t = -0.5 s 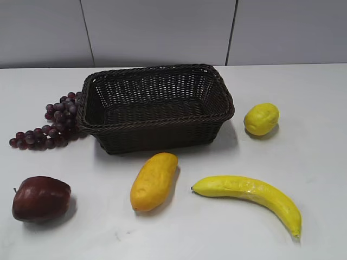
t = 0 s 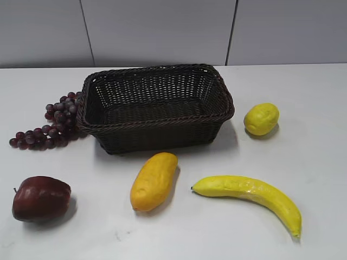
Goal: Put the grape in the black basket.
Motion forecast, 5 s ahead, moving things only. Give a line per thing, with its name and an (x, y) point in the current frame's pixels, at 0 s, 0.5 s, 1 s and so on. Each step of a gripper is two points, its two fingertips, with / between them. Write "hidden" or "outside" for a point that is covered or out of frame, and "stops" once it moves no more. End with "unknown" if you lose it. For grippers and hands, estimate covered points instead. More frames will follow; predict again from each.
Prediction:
bunch of purple grapes: (54, 124) (54, 124) (54, 124) (54, 124) (54, 124) (54, 124) (53, 122) (50, 115) (47, 102) (58, 9) (132, 25)
robot's left gripper: outside outside outside outside (2, 96)/(17, 106) (40, 104)/(57, 119) (48, 129)/(66, 143) (54, 135)/(64, 143) (39, 100)/(47, 106) outside outside

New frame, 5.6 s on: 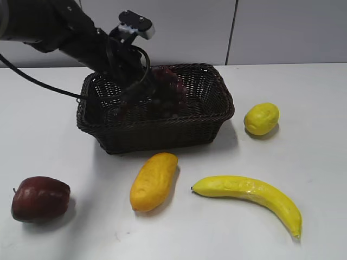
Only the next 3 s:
bunch of purple grapes: (157, 97) (162, 98) (174, 103) (185, 106) stops
robot's left gripper: (155, 87)/(162, 94) (140, 46)/(158, 54) (23, 16)/(48, 21) outside outside outside outside

